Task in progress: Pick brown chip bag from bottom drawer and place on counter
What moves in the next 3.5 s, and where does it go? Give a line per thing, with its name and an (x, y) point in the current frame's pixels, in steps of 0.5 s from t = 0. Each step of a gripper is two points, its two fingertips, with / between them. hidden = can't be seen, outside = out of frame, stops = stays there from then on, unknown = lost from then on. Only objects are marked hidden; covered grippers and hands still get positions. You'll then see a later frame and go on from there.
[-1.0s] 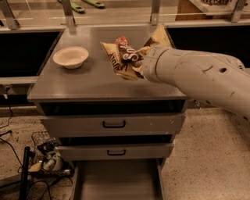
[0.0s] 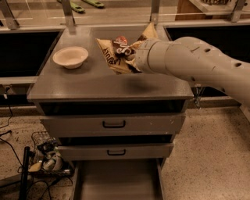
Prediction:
brown chip bag: (131, 52) (130, 53) (127, 57) (125, 61) (123, 64) stops
robot gripper: (130, 62)/(134, 51) (129, 62)/(132, 51) (126, 65)/(130, 55) (125, 68)/(128, 58) (122, 71)/(126, 61) (122, 71)/(126, 61) (122, 73)/(125, 57) (121, 75)/(125, 54)

